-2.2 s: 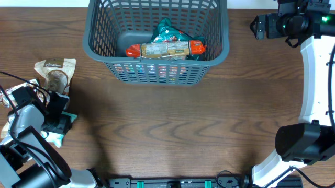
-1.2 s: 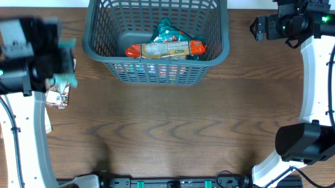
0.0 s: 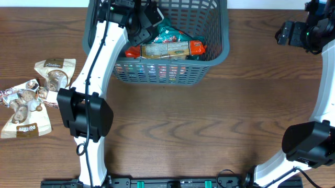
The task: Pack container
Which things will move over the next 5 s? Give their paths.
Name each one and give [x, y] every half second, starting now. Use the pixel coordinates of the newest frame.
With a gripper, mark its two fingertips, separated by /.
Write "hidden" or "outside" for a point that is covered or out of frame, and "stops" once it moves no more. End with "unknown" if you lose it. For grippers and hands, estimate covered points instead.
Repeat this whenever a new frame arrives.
beige and brown snack pouch: [55, 83] [55, 83] [55, 83] [55, 83] [55, 83] [55, 83] [57, 81] [59, 61] [87, 21] [157, 20] [157, 38]
robot's left gripper: [135, 25]/[143, 38] outside/[117, 18] outside/[23, 52] [24, 70]/[51, 66] [44, 73]/[67, 75] [44, 77]/[68, 79] [56, 86]/[69, 87] [52, 64]/[54, 64] outside [153, 9]/[154, 11] [149, 17]/[159, 38]

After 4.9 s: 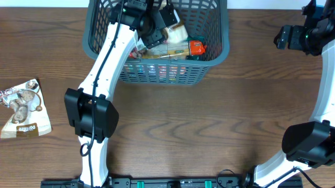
beige and brown snack pouch: [159, 39] [150, 38] stops
beige and brown snack pouch: [25, 110] [25, 110] [25, 110] [25, 110] [25, 110] [27, 107] [31, 89] [50, 44] [116, 15] [157, 25] [153, 31]
robot's left gripper: [151, 20]/[159, 39] outside/[121, 17] outside/[10, 57] outside/[13, 96] [14, 116]/[39, 107] [18, 112]/[38, 106] [34, 99]/[35, 99] [33, 27]/[35, 27] outside [154, 15]/[155, 17] [144, 13]/[157, 37]
robot's right gripper: [278, 40]/[308, 45] [278, 41]/[308, 45] [278, 42]/[308, 45] [278, 42]/[308, 46] [278, 43]/[307, 47] [276, 44]/[306, 48] [276, 45]/[305, 49] [276, 45]/[305, 48] [276, 46]/[305, 48] [275, 48]/[305, 51] [276, 43]/[306, 45]

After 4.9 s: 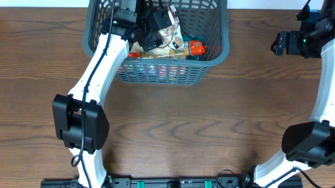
robot's left gripper: [147, 13]/[158, 38] [87, 4]/[119, 21] [45, 43]/[83, 46] [58, 81]/[95, 86] [81, 101]/[112, 110] stops
robot's right gripper: [275, 47]/[305, 49] [275, 17]/[304, 19] [264, 12]/[299, 12] [268, 47]/[304, 49] [254, 99]/[287, 101] [248, 118]/[279, 119] [251, 121]/[284, 123] [239, 111]/[271, 107] [233, 106]/[261, 104] stops

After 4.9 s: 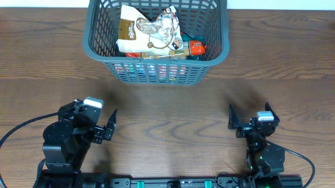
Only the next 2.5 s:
robot's left gripper: [81, 101]/[112, 110] [81, 107]/[113, 115] [88, 104]/[117, 107] [85, 106]/[114, 107] stops

